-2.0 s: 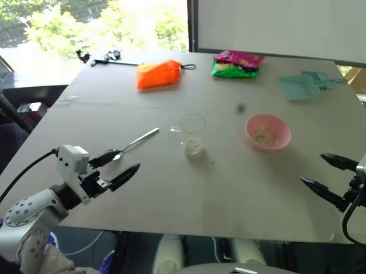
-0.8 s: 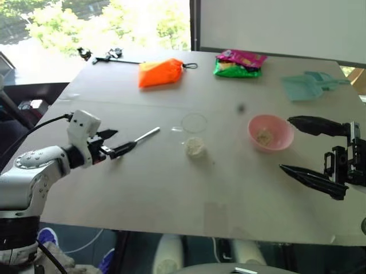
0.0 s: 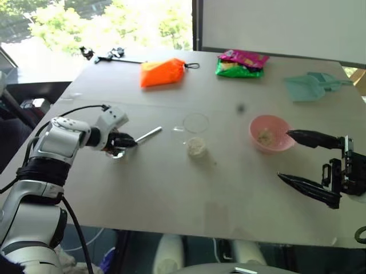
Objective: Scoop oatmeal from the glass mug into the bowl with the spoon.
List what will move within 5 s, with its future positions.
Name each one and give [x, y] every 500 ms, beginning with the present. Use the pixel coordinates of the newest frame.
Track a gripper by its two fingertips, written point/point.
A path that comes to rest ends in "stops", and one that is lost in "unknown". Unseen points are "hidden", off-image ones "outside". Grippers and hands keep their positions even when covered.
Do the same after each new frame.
metal spoon: [135, 143] [137, 98] [166, 55] [190, 52] [196, 60] [210, 58] [224, 56] [232, 56] [234, 59] stops
glass mug with oatmeal: [193, 135] [193, 135] [193, 135] [193, 135] [193, 135] [193, 135] [193, 135] [193, 135] [193, 135] [188, 128] [182, 121]
left gripper: [134, 140]/[138, 144] [136, 98]/[139, 101] [164, 57]/[166, 59] [186, 54]/[188, 57] [186, 67]/[190, 70] [174, 91]/[182, 97] [162, 116]/[175, 123] [163, 127]/[177, 134] [168, 123]/[179, 128] [169, 115]/[172, 117] [162, 109]/[165, 111]
right gripper: [277, 174]/[286, 132] [266, 125]/[283, 97] [225, 54]/[243, 48] [189, 42]/[197, 39] [196, 36]/[198, 32] [215, 36]/[218, 33] [235, 37]/[237, 34] [247, 37]/[249, 34] [248, 43]/[250, 39] [248, 40]/[250, 36] [245, 37]/[248, 34]

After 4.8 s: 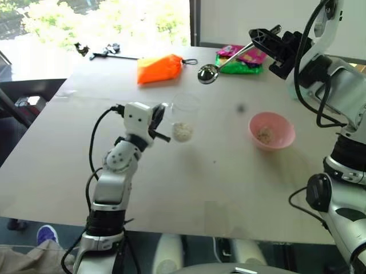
metal spoon: [237, 55] [231, 64] [227, 68] [227, 68] [222, 70] [215, 73] [205, 84] [198, 97] [201, 89] [208, 82] [230, 79]
glass mug with oatmeal: [182, 117] [182, 127] [181, 131] [181, 131] [182, 125] [184, 115] [186, 107] [188, 105] [186, 106] [186, 105] [205, 102]
left gripper: [162, 104]/[165, 106] [161, 116]/[164, 118] [159, 119]/[166, 124] [156, 119]/[166, 124] [158, 113]/[167, 117] [163, 103]/[168, 106] [167, 93]/[170, 96] [169, 88]/[172, 91] [166, 89]/[169, 92] [167, 90]/[170, 92] [188, 87]/[191, 89]
right gripper: [249, 34]/[251, 30] [241, 43]/[243, 39] [237, 45]/[239, 43] [236, 46]/[238, 44] [228, 49]/[231, 46] [217, 53]/[219, 50] [202, 67]/[205, 65] [194, 82]/[197, 79] [202, 71]/[204, 68] [214, 62]/[217, 59] [240, 60]/[242, 57]

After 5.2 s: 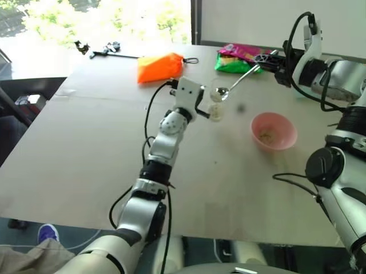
metal spoon: [243, 77] [265, 81] [269, 78] [278, 70] [292, 74] [305, 94] [306, 101] [298, 79] [257, 70] [220, 93] [175, 102]
glass mug with oatmeal: [217, 100] [241, 99] [239, 99] [236, 96] [241, 96] [247, 97] [250, 99] [243, 99] [227, 95] [206, 104] [169, 111]
left gripper: [201, 86]/[204, 88] [224, 84]/[226, 86] [223, 85]/[226, 87] [220, 80]/[223, 83] [226, 79]/[229, 81] [234, 79]/[237, 81] [237, 80]/[240, 83] [228, 82]/[231, 84] [210, 78]/[212, 80] [186, 91]/[190, 93] [148, 104]/[152, 105]
right gripper: [254, 59]/[256, 56] [275, 65]/[278, 62] [281, 64]/[284, 61] [294, 55]/[297, 51] [310, 57]/[313, 54] [320, 77]/[323, 74] [315, 85]/[318, 82] [303, 63]/[305, 59] [265, 50]/[268, 47] [223, 69]/[234, 61] [238, 112]/[255, 86]

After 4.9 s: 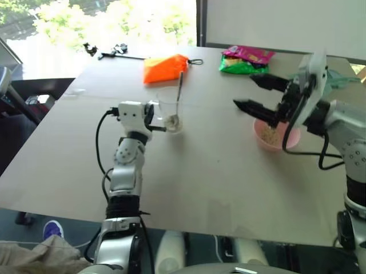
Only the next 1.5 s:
metal spoon: [178, 102] [164, 105] [167, 104] [169, 103]
glass mug with oatmeal: [170, 110] [162, 116] stops
left gripper: [150, 102]/[153, 104] [142, 110]/[146, 111] [133, 106]/[152, 110] [128, 143]/[150, 154]
right gripper: [233, 100]/[249, 76] [261, 160]/[276, 128] [267, 166]/[281, 133] [290, 174]/[309, 152]

